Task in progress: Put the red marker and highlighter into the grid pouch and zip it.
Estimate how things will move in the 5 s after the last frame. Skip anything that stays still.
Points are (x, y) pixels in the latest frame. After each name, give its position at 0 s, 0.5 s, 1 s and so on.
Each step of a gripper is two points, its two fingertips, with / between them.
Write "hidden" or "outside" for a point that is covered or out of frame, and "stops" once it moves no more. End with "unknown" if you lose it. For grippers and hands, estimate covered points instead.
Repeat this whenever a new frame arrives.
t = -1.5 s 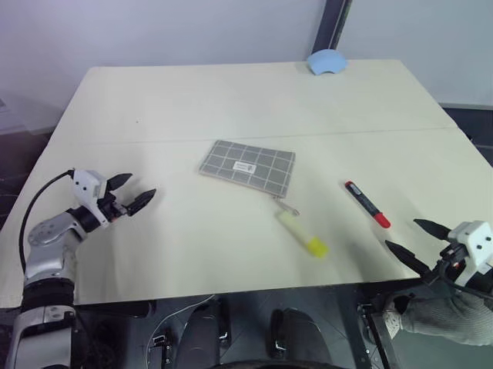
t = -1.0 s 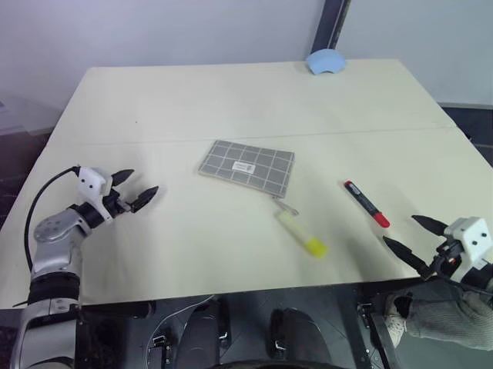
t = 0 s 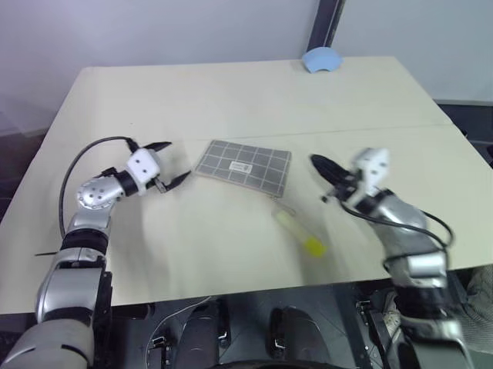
grey grid pouch: (244, 168) (245, 168) (245, 168) (245, 167) (241, 163) (253, 153) (258, 153) (265, 152) (270, 152) (268, 156) (254, 154)
left gripper: (173, 143)/(191, 171) (188, 147)/(200, 171) (203, 152)/(209, 171) (214, 161)/(214, 165) (208, 161)/(208, 164) (220, 160)/(220, 163) (225, 162)/(226, 165) (232, 164)/(233, 167) (236, 165)/(237, 168) (233, 161)/(235, 164) (221, 158)/(222, 161)
right gripper: (310, 158)/(313, 155) (295, 165)/(298, 163) (279, 173)/(283, 170) (270, 178)/(273, 175) (278, 155)/(303, 138) (271, 180)/(299, 168) (265, 173)/(287, 166) (252, 171)/(263, 167) (240, 169)/(243, 167) (250, 189)/(263, 176) (277, 218)/(295, 204)

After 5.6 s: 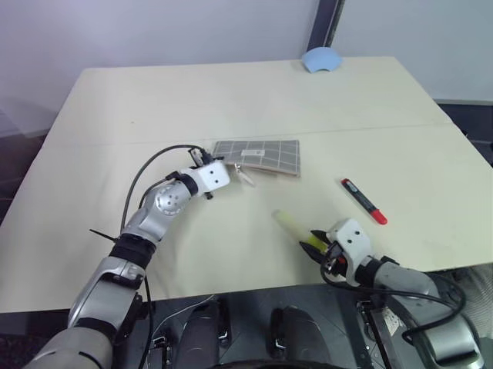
grey grid pouch: (257, 157) (263, 159) (269, 162) (274, 163) (274, 167) (273, 167) (281, 170) (278, 180) (268, 181) (269, 181) (273, 184)
yellow highlighter: (300, 232) (307, 189) (296, 194) (299, 189) (281, 184) (273, 176) (276, 178) hidden hidden hidden hidden
red and black marker: (364, 201) (367, 201) (367, 201) (367, 201) (367, 201) (367, 201) (367, 201) (367, 201) (367, 201) (360, 196) (348, 188)
left gripper: (224, 157)/(226, 160) (230, 158)/(230, 161) (234, 161)/(235, 164) (241, 165)/(241, 168) (250, 172)/(249, 176) (245, 174)/(244, 178) (248, 176)/(247, 182) (243, 171)/(241, 177) (235, 168)/(234, 174) (236, 169)/(235, 174) (241, 171)/(240, 177)
right gripper: (299, 241)/(310, 231) (303, 198)/(317, 189) (292, 203)/(305, 193) (297, 198)/(309, 189) (281, 194)/(292, 186) (273, 186)/(286, 178) (267, 202)/(294, 182) (283, 221)/(304, 192) (332, 220)/(364, 202) (356, 215)/(382, 206) (352, 210)/(360, 205)

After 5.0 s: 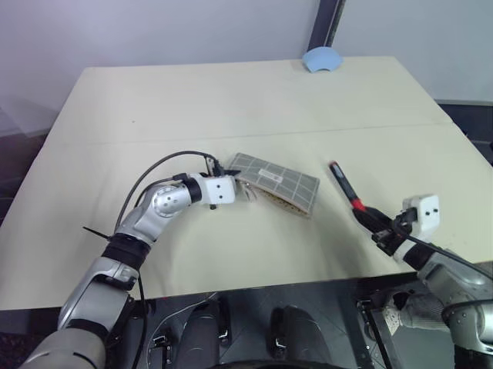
grey grid pouch: (273, 184) (276, 181) (273, 177) (276, 174) (280, 170) (284, 173) (281, 189) (284, 188) (287, 182) (287, 187) (285, 187)
red and black marker: (348, 188) (282, 213) (290, 200) (288, 193) (285, 185) (283, 184) (278, 199) hidden hidden hidden hidden
left gripper: (241, 171)/(240, 177) (244, 168)/(242, 173) (240, 165)/(240, 170) (243, 166)/(242, 172) (247, 169)/(246, 175) (248, 173)/(248, 180) (247, 177)/(246, 182) (250, 178)/(250, 183) (253, 181)/(253, 185) stops
right gripper: (352, 210)/(360, 205) (295, 233)/(302, 225) (302, 220)/(310, 213) (293, 218)/(308, 204) (282, 215)/(305, 193) (279, 219)/(302, 192) (276, 249)/(296, 224) (260, 228)/(281, 214) (253, 199)/(276, 195) (248, 208)/(269, 197) (243, 211)/(262, 197)

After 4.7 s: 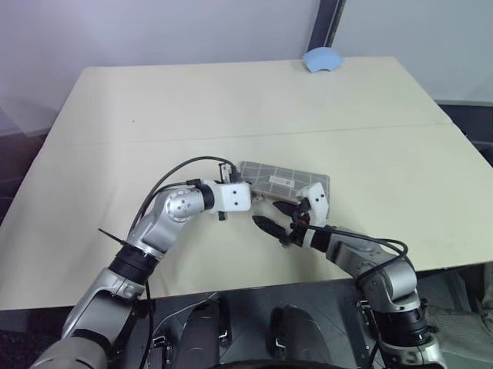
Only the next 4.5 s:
grey grid pouch: (285, 186) (286, 188) (284, 186) (282, 184) (281, 182) (282, 181) (285, 184) (281, 182) (270, 175) (267, 171)
left gripper: (253, 183)/(253, 187) (253, 183)/(253, 187) (252, 178)/(252, 182) (250, 174)/(250, 177) (249, 170)/(249, 174) (250, 170)/(250, 174) (252, 171)/(252, 175) (247, 172)/(247, 175) (233, 168)/(237, 177) (229, 163)/(240, 191)
right gripper: (252, 216)/(272, 203) (237, 208)/(255, 194) (239, 204)/(256, 192) (240, 200)/(258, 190) (240, 194)/(258, 187) (239, 189)/(249, 181) (250, 192)/(256, 188) (271, 199)/(274, 197) (290, 204)/(299, 200) (286, 205)/(309, 194)

